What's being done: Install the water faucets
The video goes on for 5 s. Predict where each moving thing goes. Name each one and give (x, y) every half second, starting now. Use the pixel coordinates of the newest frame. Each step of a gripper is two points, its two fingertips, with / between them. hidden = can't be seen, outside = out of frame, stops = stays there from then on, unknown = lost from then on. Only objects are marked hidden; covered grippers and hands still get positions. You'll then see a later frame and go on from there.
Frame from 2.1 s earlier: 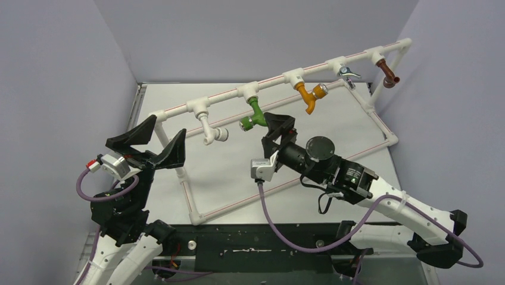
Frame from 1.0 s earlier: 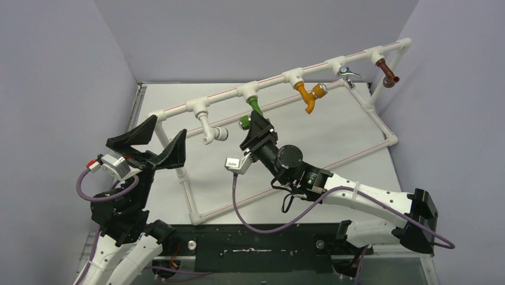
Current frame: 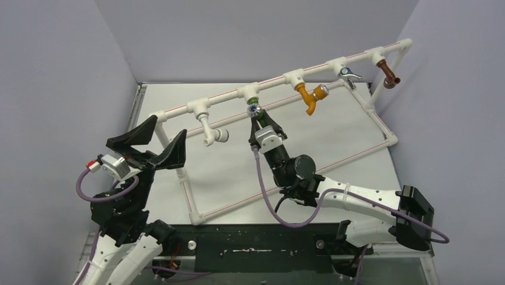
robot's right gripper: (253, 114)/(261, 110) (260, 108)/(267, 109) (261, 105)/(263, 109) (261, 106)/(262, 111) (263, 102)/(266, 115) (263, 104)/(269, 117) (257, 115)/(273, 120) (256, 124)/(279, 107) (263, 142)/(274, 113) (263, 128)/(266, 106) (257, 118)/(257, 104)

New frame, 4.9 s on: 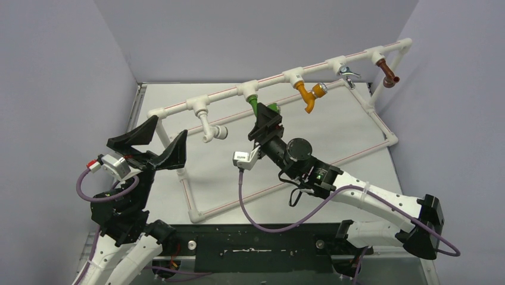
green faucet: (262, 112) (262, 112) (261, 113) (258, 112) (255, 114) (253, 114) stops
robot's right gripper: (257, 119)/(257, 105) (256, 114)/(256, 109) (255, 116)/(257, 111) (254, 115)/(260, 111) (254, 113)/(261, 112) (257, 109)/(260, 112) (256, 106)/(257, 110) (261, 100)/(264, 113) (263, 105)/(276, 116) (253, 118)/(279, 101) (258, 135)/(268, 106)

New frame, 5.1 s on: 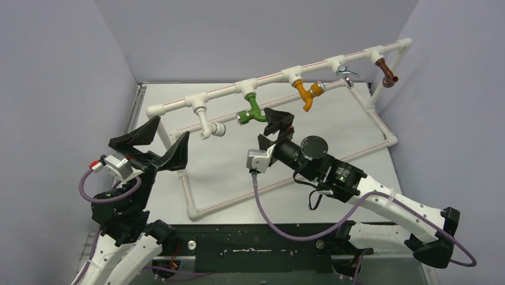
robot's right gripper: (258, 135)/(263, 109) (256, 125)/(254, 108) (251, 120)/(250, 110) (251, 113)/(252, 109) (250, 116)/(254, 110) (259, 102)/(261, 101) (253, 104)/(261, 100) (246, 114)/(263, 92) (246, 123)/(250, 100) (240, 113)/(243, 99) (240, 110)/(244, 100)

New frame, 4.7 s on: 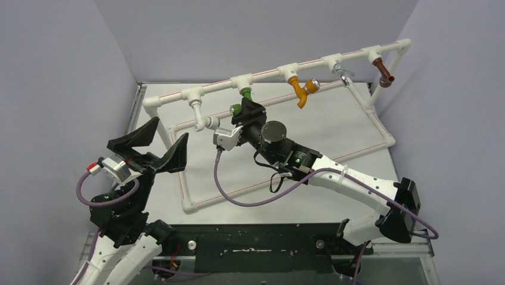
green faucet: (246, 106) (246, 106) (245, 104) (235, 88) (233, 81) stops
white pipe frame with mounted faucets: (275, 117) (275, 117) (275, 116) (275, 104) (275, 100) stops
robot's left gripper: (158, 117)/(186, 131) (158, 117)/(186, 131) (159, 116)/(187, 131) (165, 114)/(193, 127) (161, 108)/(189, 115) (154, 107)/(182, 111) (163, 108)/(191, 113) (175, 126)/(201, 132) (180, 132)/(204, 139) (176, 119)/(202, 129) (171, 98)/(197, 113)
robot's right gripper: (241, 109)/(243, 99) (239, 110)/(245, 99) (237, 110)/(245, 99) (228, 93)/(235, 82) (224, 86)/(231, 75) (232, 107)/(251, 86) (247, 123)/(267, 101) (281, 146)/(305, 135) (334, 153)/(358, 158) (332, 146)/(355, 150) (326, 145)/(350, 147)

